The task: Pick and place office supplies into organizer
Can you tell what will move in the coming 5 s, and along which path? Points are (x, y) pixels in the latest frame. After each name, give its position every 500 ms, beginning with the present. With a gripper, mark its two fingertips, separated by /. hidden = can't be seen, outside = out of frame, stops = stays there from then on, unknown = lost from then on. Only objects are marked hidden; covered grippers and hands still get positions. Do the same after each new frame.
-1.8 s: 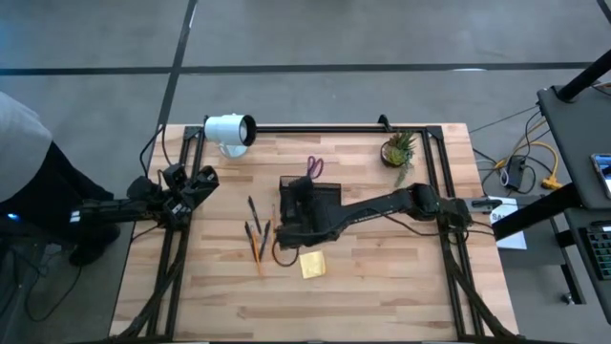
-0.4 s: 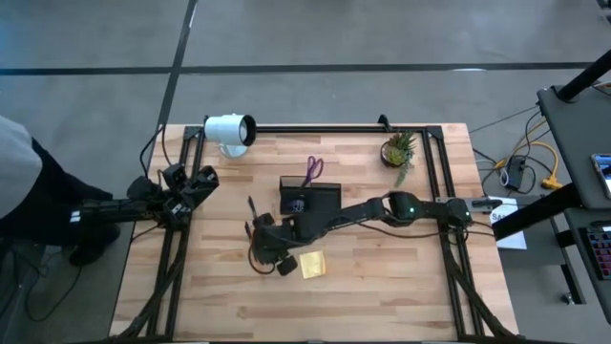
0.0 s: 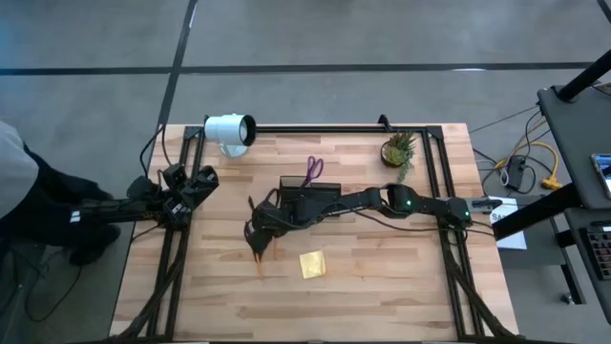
orange pencil: (275, 232) (275, 232) (275, 232) hidden hidden hidden hidden hidden (288, 240) (288, 239) (292, 234)
robot's right gripper: (258, 235)/(264, 230) (275, 228)/(280, 224) (271, 235)/(276, 226) (270, 237)/(274, 227) (275, 233)/(281, 224) (290, 234)/(296, 227) (294, 237)/(294, 236) (290, 238)/(290, 237) (291, 238)/(291, 238) (303, 254)/(303, 254) (311, 254)/(311, 254)

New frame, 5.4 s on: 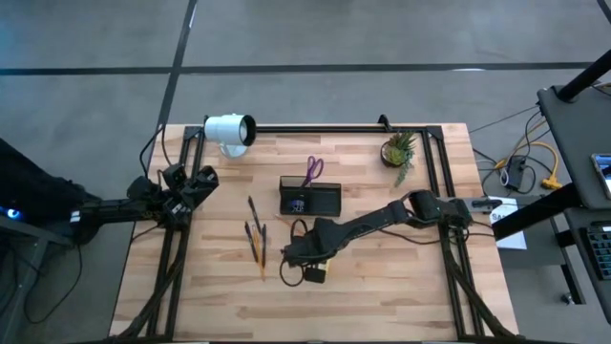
robot's left gripper: (217, 184)/(213, 189) (217, 184)/(213, 189) (217, 184)/(213, 189) (217, 184)/(213, 189) (217, 184)/(213, 189) (217, 184)/(213, 189) (215, 179)/(211, 184) (240, 191)/(239, 196) (260, 206)/(260, 212) (272, 209)/(271, 216) (275, 211)/(274, 217)
robot's right gripper: (316, 251)/(316, 251) (325, 237)/(325, 237) (320, 243)/(320, 243) stops

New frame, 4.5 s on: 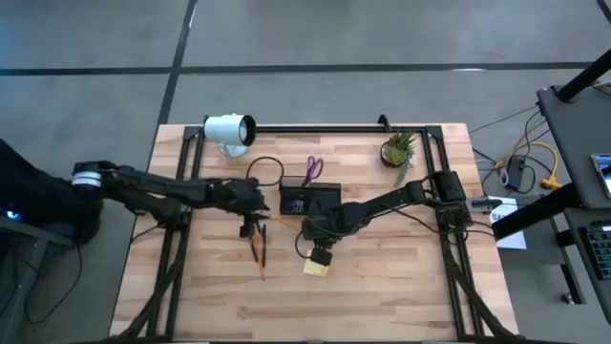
orange pencil: (293, 227) (293, 227) (293, 227) (291, 221) (280, 194) (283, 180) (289, 187) stops
robot's left gripper: (272, 209)/(271, 216) (275, 211)/(274, 217) (276, 214)/(275, 220) (273, 219)/(273, 220) (259, 191)/(259, 192) (250, 165)/(249, 166) (261, 170)/(260, 171) (267, 161)/(265, 170) (233, 183)/(235, 193) (234, 211)/(235, 220) (238, 214)/(237, 223)
robot's right gripper: (318, 241)/(318, 241) (318, 241)/(318, 241) (318, 241)/(318, 241) (318, 241)/(318, 241) (323, 228)/(323, 228) (322, 222)/(322, 222) (322, 223)/(322, 223) (322, 222)/(322, 222) (298, 225)/(298, 225) (279, 233)/(279, 232) (274, 233)/(274, 233)

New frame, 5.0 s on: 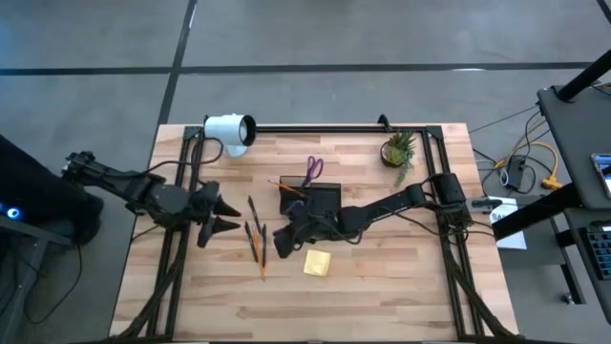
robot's left gripper: (238, 214)/(237, 223) (234, 223)/(230, 232) (233, 246)/(229, 256) (232, 265)/(228, 273) (232, 254)/(227, 263) (230, 244)/(227, 253) (231, 240)/(229, 249) (237, 239)/(235, 249) (250, 234)/(247, 243) (254, 230)/(250, 239) (253, 238)/(251, 241)
robot's right gripper: (274, 233)/(274, 233) (267, 242)/(267, 242) (271, 254)/(271, 254) (260, 270)/(260, 270) (268, 240)/(269, 239) (263, 243)/(270, 237) (263, 238)/(269, 232) (277, 240)/(280, 231) (301, 237)/(301, 228) (315, 239)/(315, 230) (319, 236)/(320, 227)

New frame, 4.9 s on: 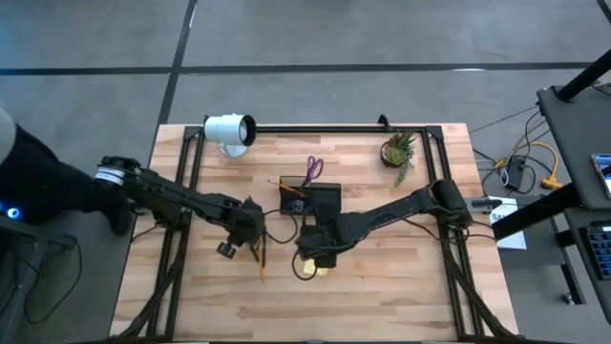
orange pencil: (261, 254) (272, 248) (279, 244) stops
dark pen with blue barrel: (251, 242) (262, 231) (272, 220) (280, 208) (288, 196) (293, 188) stops
black pen: (264, 245) (275, 239) (282, 236) stops
robot's left gripper: (254, 236)/(250, 242) (249, 236)/(249, 237) (258, 207)/(258, 208) (268, 164)/(268, 164) (279, 169)/(278, 169) (285, 171)/(281, 174) (259, 192)/(258, 201) (257, 215)/(252, 220) (261, 208)/(256, 212) (260, 204)/(258, 205) (255, 206)/(254, 206)
robot's right gripper: (319, 236)/(320, 227) (323, 235)/(324, 226) (332, 226)/(337, 219) (347, 233)/(354, 227) (347, 234)/(354, 228) (347, 232)/(355, 227) (348, 233)/(356, 227) (338, 256)/(340, 248) (337, 256)/(338, 250) (334, 252)/(335, 247) (333, 250)/(334, 246)

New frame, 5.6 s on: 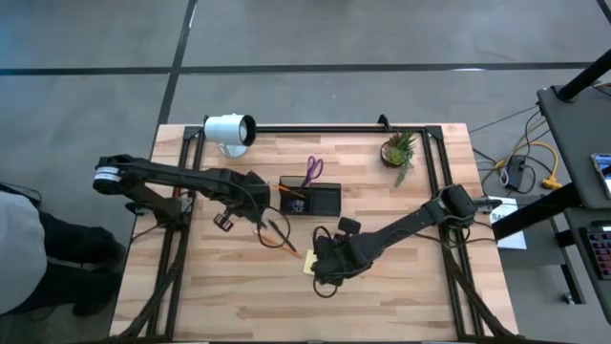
robot's left gripper: (249, 206)/(249, 206) (257, 225)/(257, 225) (249, 218)/(249, 218) (252, 216)/(252, 220) (256, 215)/(257, 220) (258, 217)/(259, 222) (261, 223)/(261, 227) (266, 229)/(265, 233) (271, 231)/(270, 236) stops
robot's right gripper: (332, 250)/(334, 246) (300, 246)/(302, 242) (286, 241)/(288, 237) (289, 244)/(292, 236) (292, 246)/(294, 242) (298, 249)/(299, 246) (301, 248)/(301, 246) (300, 248)/(301, 246) (299, 248)/(300, 246) (294, 245)/(296, 241) (306, 239)/(307, 236)

